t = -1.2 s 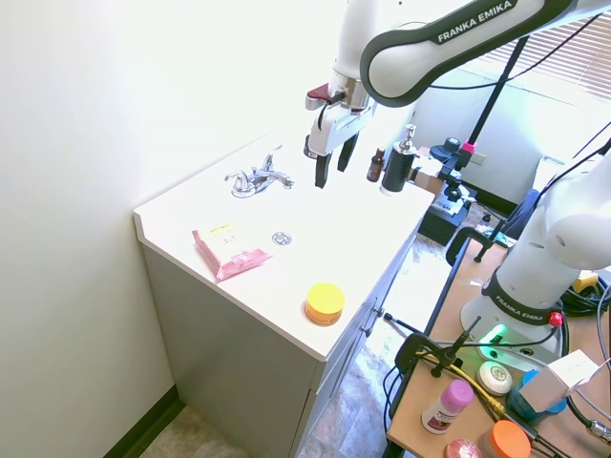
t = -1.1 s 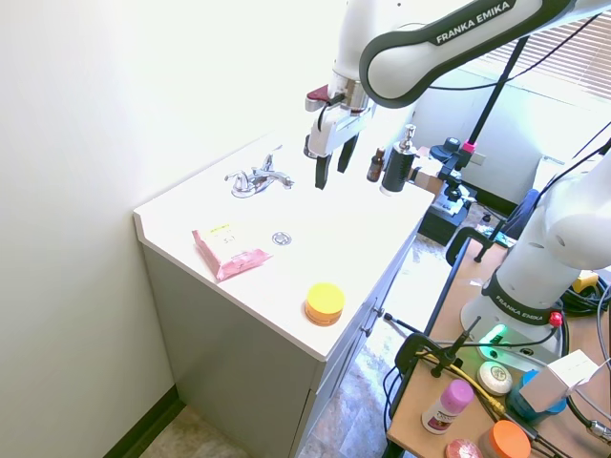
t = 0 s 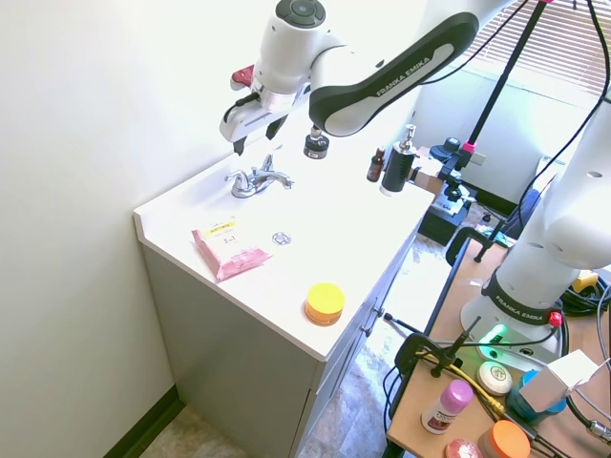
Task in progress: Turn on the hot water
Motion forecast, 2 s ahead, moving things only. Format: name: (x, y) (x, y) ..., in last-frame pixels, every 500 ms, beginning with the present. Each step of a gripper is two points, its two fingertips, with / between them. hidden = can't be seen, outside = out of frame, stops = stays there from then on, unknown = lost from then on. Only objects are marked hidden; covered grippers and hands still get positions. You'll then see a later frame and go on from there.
robot gripper: (240, 155)/(269, 139) (223, 170)/(253, 152) (220, 174)/(249, 156) (233, 178)/(260, 159) (247, 182)/(272, 162)

